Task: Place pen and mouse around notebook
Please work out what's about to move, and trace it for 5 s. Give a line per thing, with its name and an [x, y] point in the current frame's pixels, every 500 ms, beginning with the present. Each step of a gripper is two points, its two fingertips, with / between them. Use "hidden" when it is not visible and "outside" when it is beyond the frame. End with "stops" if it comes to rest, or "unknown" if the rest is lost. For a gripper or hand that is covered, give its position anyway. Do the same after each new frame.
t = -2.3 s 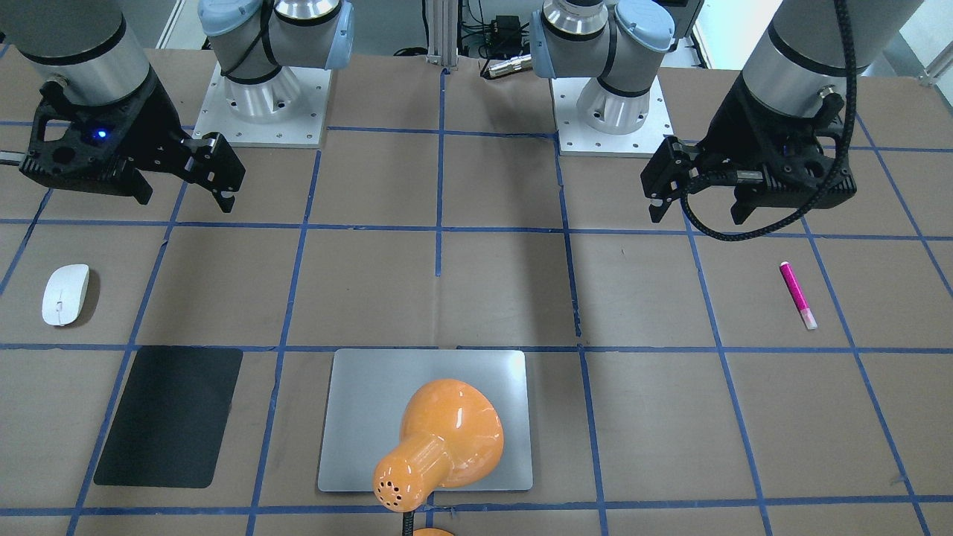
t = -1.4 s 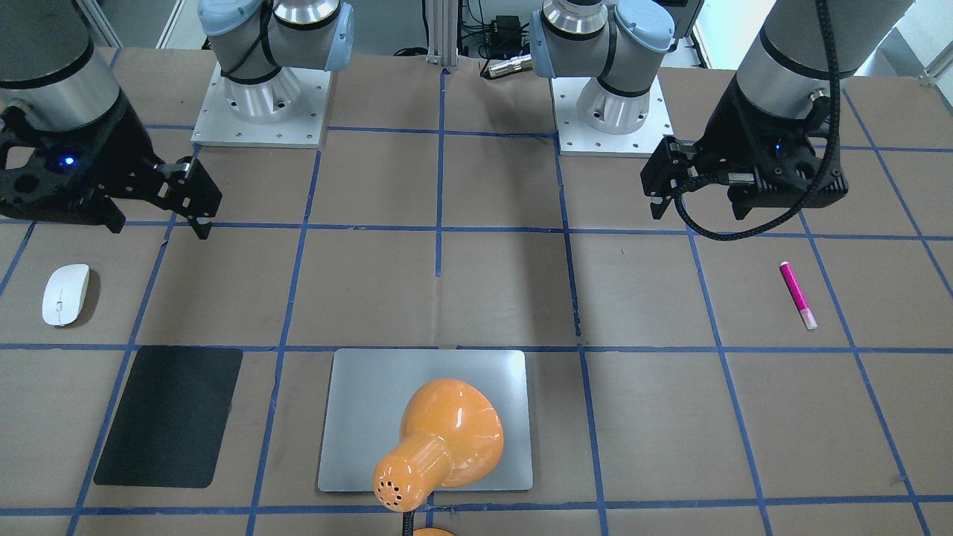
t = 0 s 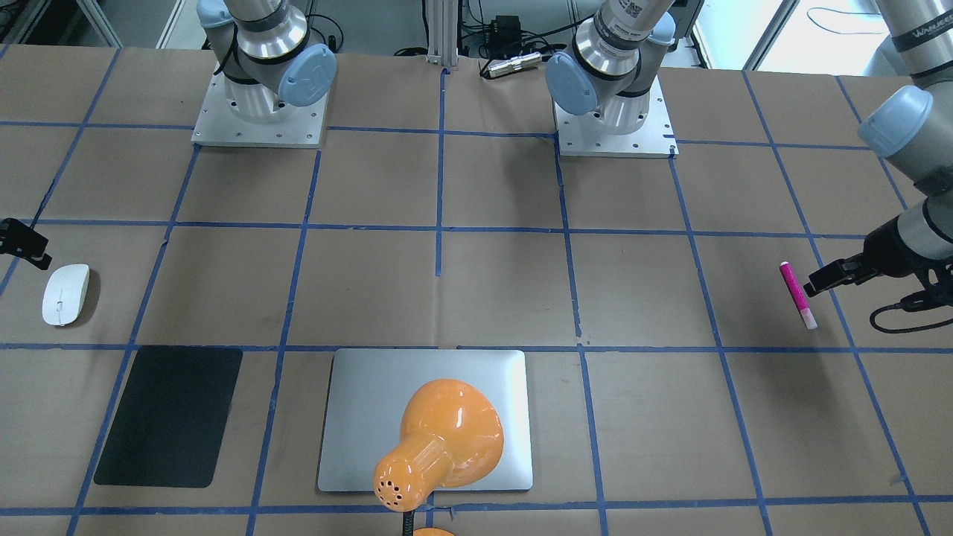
white computer mouse: [66, 295] [66, 295] [66, 295] [66, 295] [65, 295] [62, 298] [54, 323] [54, 348] [100, 369] [146, 391] [174, 404]
pink pen: [798, 295] [798, 295] [795, 290] [792, 286] [776, 279] [692, 263] [605, 275] [526, 286] [493, 288] [461, 290] [442, 292]
robot's left gripper: [850, 281]/[807, 292] [831, 296]/[790, 302] [810, 296]/[782, 300] [798, 297]/[790, 298] [784, 282]/[776, 283] [693, 264]/[685, 267] [588, 268]/[581, 273] [528, 286]/[523, 293] [472, 298]/[469, 307] [444, 293]/[442, 302] [447, 286]/[445, 295]
robot's right gripper: [45, 267]/outside [48, 287]/outside [48, 281]/outside [77, 297]/[22, 301] [90, 302]/[35, 305] [85, 304]/[47, 305] [73, 316]/[35, 318] [77, 361]/[36, 364] [150, 426]/[111, 425] [183, 415]/[145, 414] [191, 407]/[132, 406]

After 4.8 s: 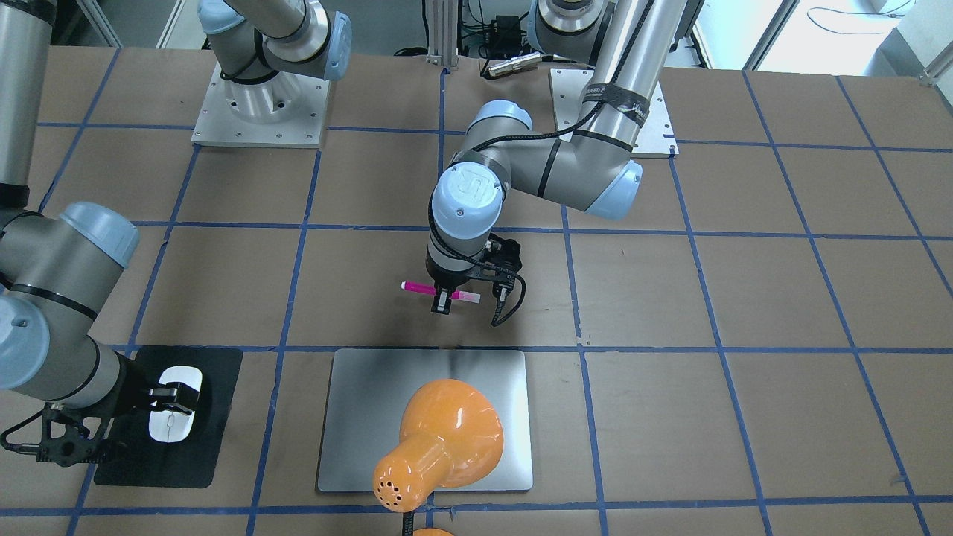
robot's left gripper: [445, 289]/[443, 298] [449, 284]/[447, 295] [465, 282]/[459, 311] [487, 279]/[473, 326] [583, 267]/[558, 312] [647, 232]/[609, 266] [690, 200]/[632, 218] [712, 206]/[646, 213] [733, 213]/[665, 217] [740, 212]/[671, 215] [742, 211]/[672, 215]
robot's right gripper: [187, 408]/[143, 407] [181, 406]/[119, 405] [191, 324]/[119, 319] [258, 237]/[180, 230] [254, 218]/[174, 212] [258, 215]/[178, 211] [258, 208]/[177, 205] [257, 207]/[176, 204] [257, 211]/[176, 207] stops

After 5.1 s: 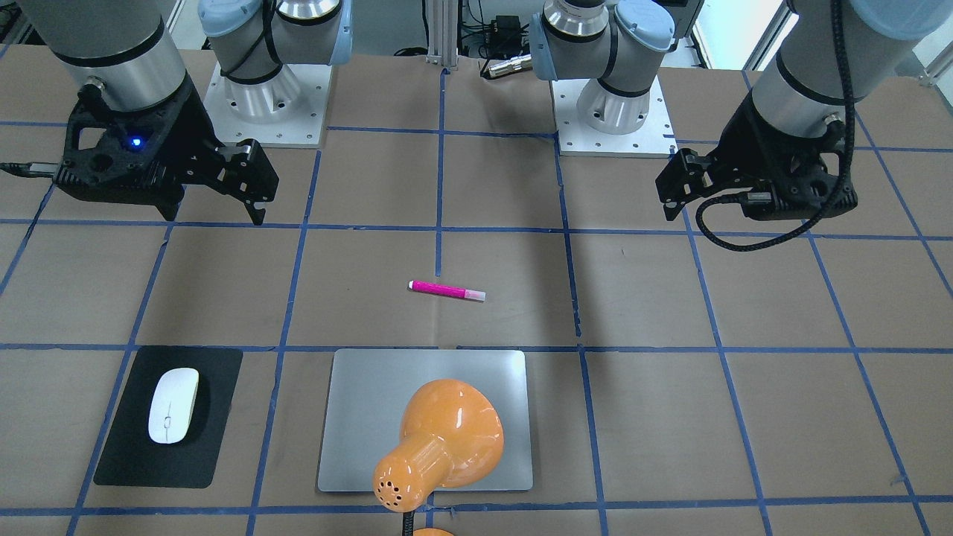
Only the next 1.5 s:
robot's left gripper: [739, 211]/[669, 214] [707, 203]/[635, 201] [700, 197]/[627, 194] [700, 195]/[627, 192]

